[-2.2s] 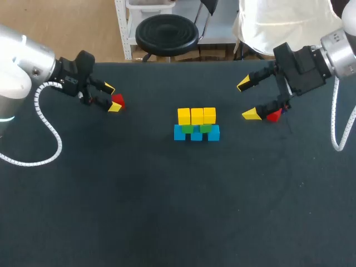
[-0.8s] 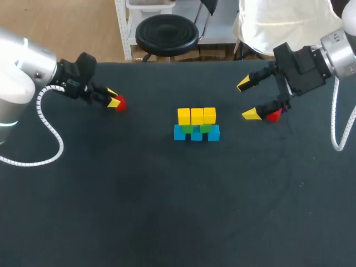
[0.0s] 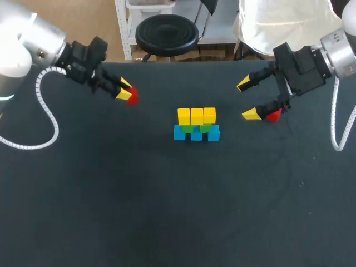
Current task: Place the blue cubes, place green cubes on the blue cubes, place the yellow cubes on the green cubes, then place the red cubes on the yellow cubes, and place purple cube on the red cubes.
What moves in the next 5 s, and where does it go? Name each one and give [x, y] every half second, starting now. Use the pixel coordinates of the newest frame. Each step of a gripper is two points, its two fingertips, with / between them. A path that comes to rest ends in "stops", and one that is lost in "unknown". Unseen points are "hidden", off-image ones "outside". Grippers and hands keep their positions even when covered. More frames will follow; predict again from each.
red cube: [132, 96] [136, 94] [137, 93] [147, 94] [158, 95] [166, 100] [171, 102] [171, 102] [176, 107] [181, 109] [186, 111]
robot's left gripper: [129, 89]/[129, 96] [135, 87]/[134, 93] [135, 87]/[134, 94] [144, 84]/[143, 90] [156, 88]/[154, 94] [170, 94]/[167, 101] [169, 94]/[167, 101] [169, 94]/[167, 101] [170, 98]/[168, 104] [186, 101]/[184, 107] [184, 103]/[184, 109]

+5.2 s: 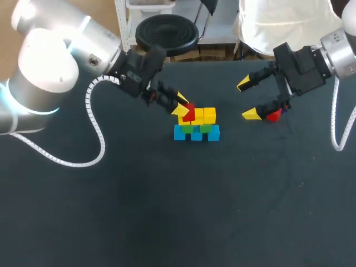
robot's left gripper: [186, 105]/[186, 112] [187, 105]/[186, 110] [187, 100]/[186, 106] [189, 101]/[187, 106] [191, 98]/[190, 103] [193, 102]/[192, 107] stops

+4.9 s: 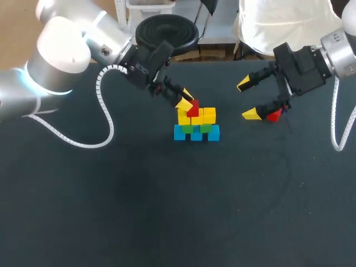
robot's left gripper: [191, 102]/[190, 107] [191, 102]/[190, 107] [191, 102]/[190, 107] [191, 102]/[190, 107] [191, 102]/[191, 107] [192, 97]/[190, 110] [191, 93]/[189, 109] [185, 87]/[184, 103] [173, 80]/[174, 97] [165, 69]/[166, 87] [161, 69]/[162, 88]

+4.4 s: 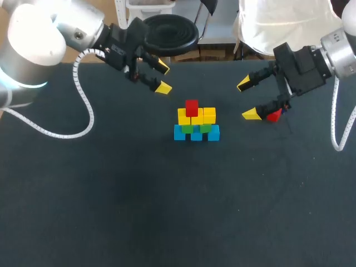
robot's left gripper: [167, 71]/[168, 89] [163, 70]/[164, 88] [156, 70]/[159, 91] [153, 71]/[154, 92] stops
robot's right gripper: [244, 115]/[240, 89] [244, 115]/[240, 89] [244, 115]/[240, 89] [244, 115]/[240, 89] [244, 115]/[240, 89] [263, 129]/[252, 102] [296, 133]/[286, 106] [291, 129]/[286, 103] stops

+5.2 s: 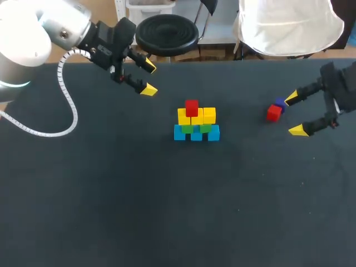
red cube: [274, 113] [274, 113] [274, 113] [274, 113] [274, 113] [274, 113] [274, 113] [275, 114] [265, 118] [256, 123] [248, 126]
robot's right gripper: [291, 131]/[287, 104] [288, 135]/[276, 107] [300, 130]/[280, 103] [298, 124]/[276, 101] [291, 119]/[265, 101] [293, 120]/[266, 106] [291, 118]/[266, 104] [284, 117]/[269, 107] [278, 117]/[271, 111] [261, 117]/[258, 110] [251, 130]/[250, 122]

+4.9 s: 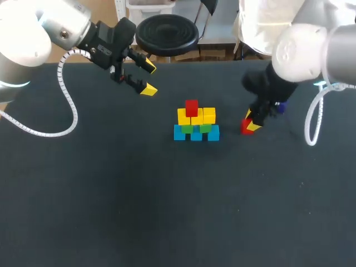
red cube: [248, 126] [248, 126] [249, 127] [249, 127] [249, 127] [249, 127] [249, 127] [250, 128] [252, 128] [253, 118] [253, 111]
robot's right gripper: [251, 129]/[249, 122] [252, 135]/[251, 117] [263, 134]/[258, 109] [262, 136]/[256, 111] [259, 137]/[253, 113] [257, 137]/[250, 114] [254, 136]/[249, 117] [253, 130]/[251, 123] [256, 129]/[253, 121] [257, 118]/[254, 110] [257, 112]/[254, 104]

